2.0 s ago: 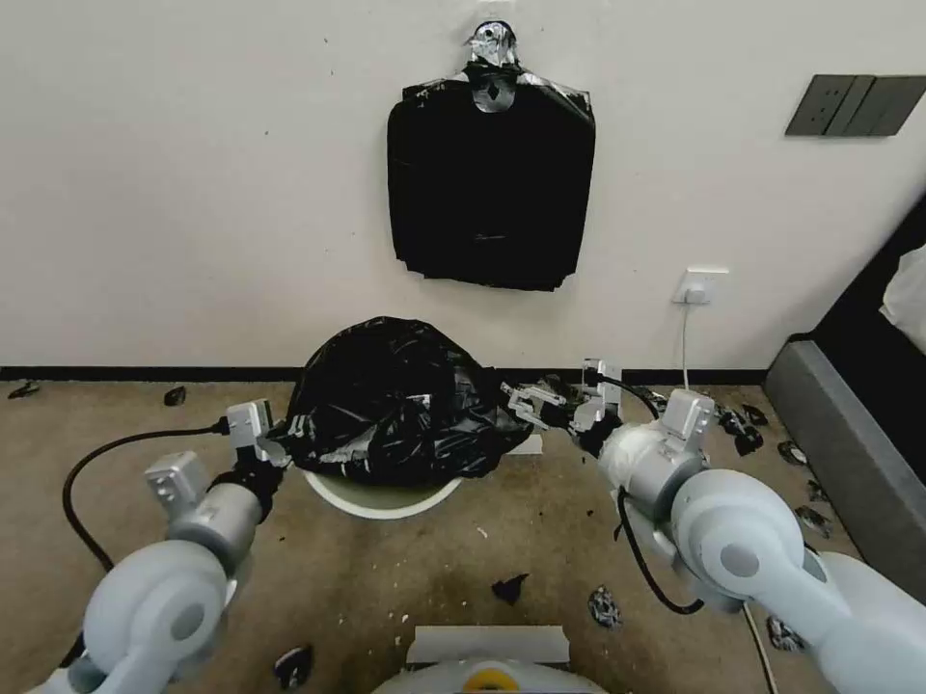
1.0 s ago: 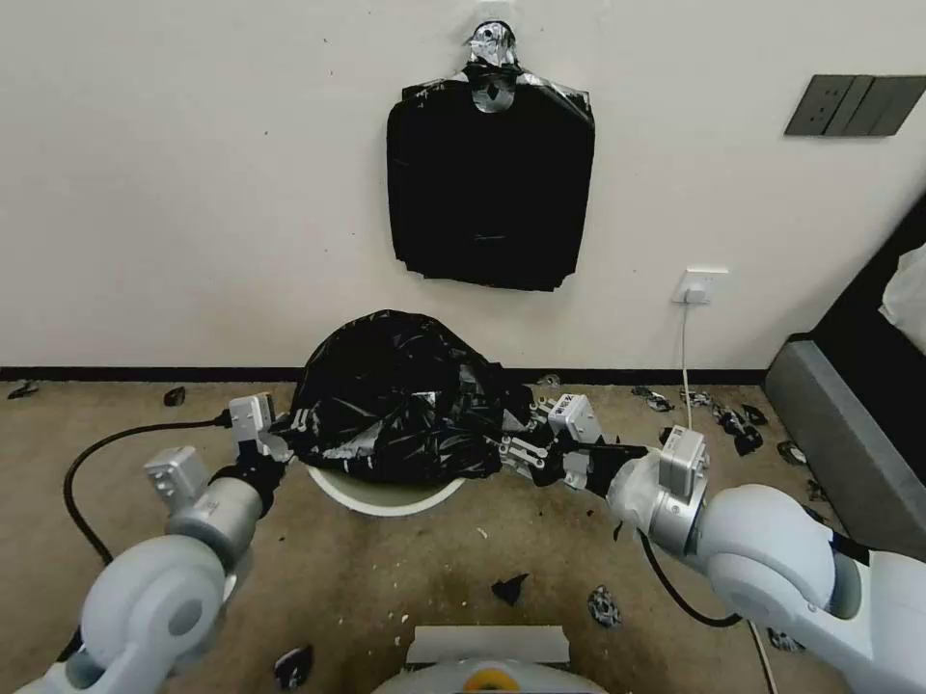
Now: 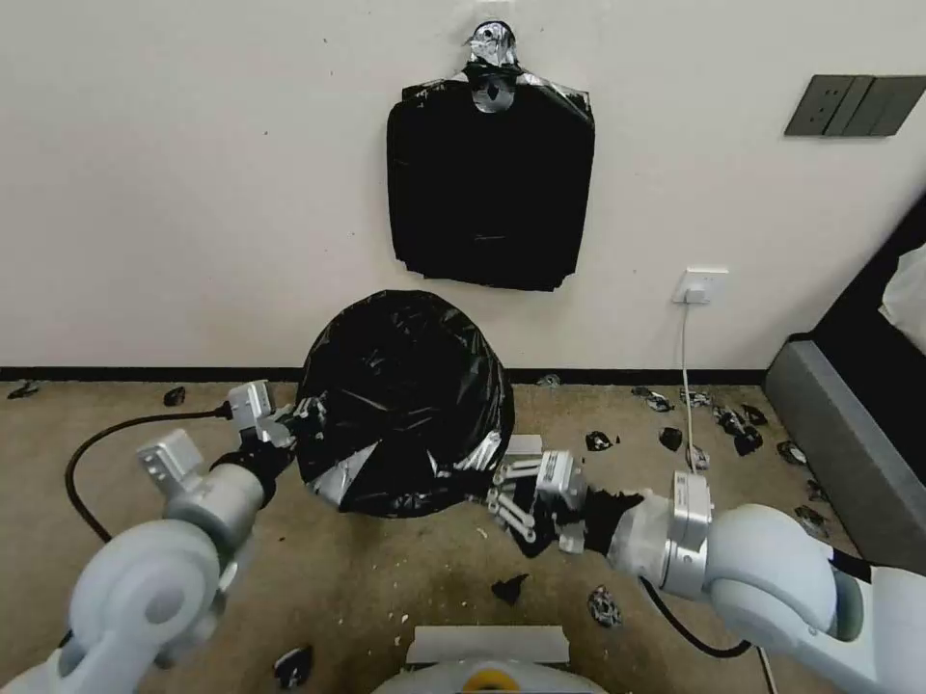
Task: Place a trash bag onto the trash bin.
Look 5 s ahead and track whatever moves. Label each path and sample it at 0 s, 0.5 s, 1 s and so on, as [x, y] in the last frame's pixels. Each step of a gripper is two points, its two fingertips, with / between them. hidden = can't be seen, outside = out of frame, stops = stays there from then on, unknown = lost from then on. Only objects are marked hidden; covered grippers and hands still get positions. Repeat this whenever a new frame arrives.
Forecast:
black trash bag: [405, 403] [404, 406] [407, 411] [403, 413] [391, 407] [418, 430] [444, 458] [447, 461] [451, 463] [457, 466] [461, 472]
white round trash bin: [405, 412] [405, 409] [408, 418] [404, 419] [393, 414] [420, 434] [444, 461] [447, 464] [451, 466] [457, 469] [461, 474]
robot's left gripper: [331, 387]/[333, 386] [333, 389]/[335, 388] [338, 415]/[340, 414] [336, 418]/[338, 417] [318, 404]/[320, 403] [349, 418]/[351, 418] [375, 435]/[377, 435] [373, 435]/[375, 434] [378, 436]/[380, 436] [386, 439]/[388, 439] [388, 442]/[390, 441]
robot's right gripper: [446, 470]/[446, 471] [460, 505]/[460, 506] [484, 479]/[484, 480] [489, 481]/[485, 490] [506, 479]/[485, 529] [492, 453]/[473, 468] [457, 454]/[457, 454] [438, 452]/[437, 452] [448, 447]/[448, 448] [456, 450]/[456, 450] [463, 454]/[463, 454]

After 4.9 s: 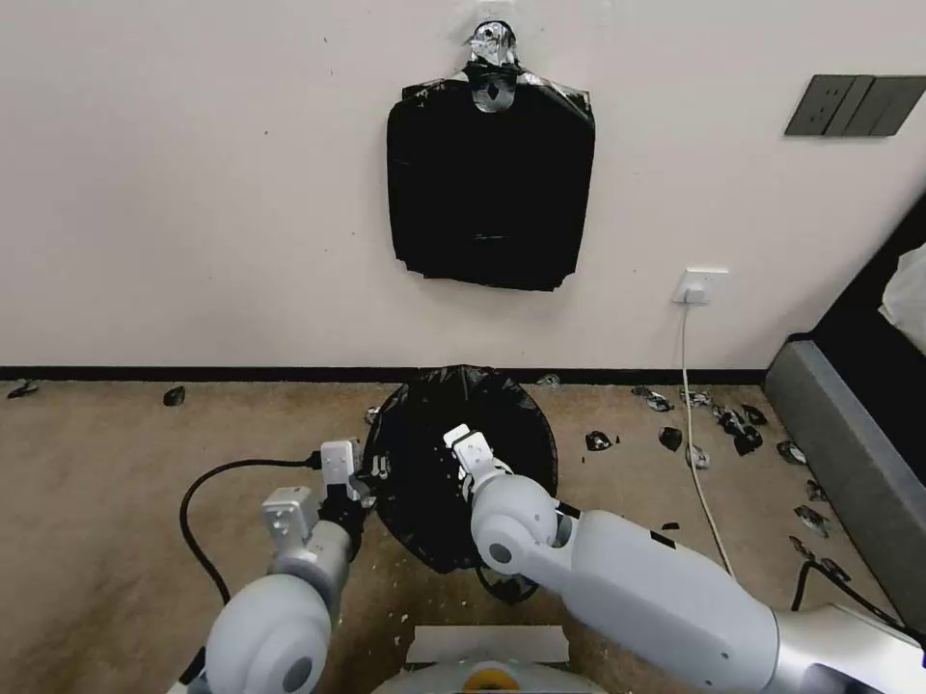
black trash bag: [460, 470] [465, 478] [469, 486] [472, 492] [467, 489] [462, 502] [469, 495] [475, 490] stops
white round trash bin: [460, 473] [465, 481] [469, 488] [472, 493] [467, 492] [462, 502] [468, 497] stops
robot's left gripper: [387, 441]/[390, 441] [389, 445]/[391, 445] [389, 449]/[391, 449] [391, 453]/[394, 453] [392, 460]/[394, 459] [393, 486]/[395, 486] [397, 488]/[408, 484] [384, 460]/[425, 449] [276, 428]/[343, 421] [228, 461]/[310, 455] [223, 472]/[307, 466]
robot's right gripper: [461, 454]/[460, 454] [466, 453]/[466, 453] [470, 456]/[470, 456] [473, 463]/[473, 463] [465, 461]/[464, 461] [504, 454]/[472, 475] [525, 440]/[471, 476] [531, 427]/[476, 459] [561, 388]/[502, 406] [686, 424]/[615, 426] [683, 456]/[608, 460]

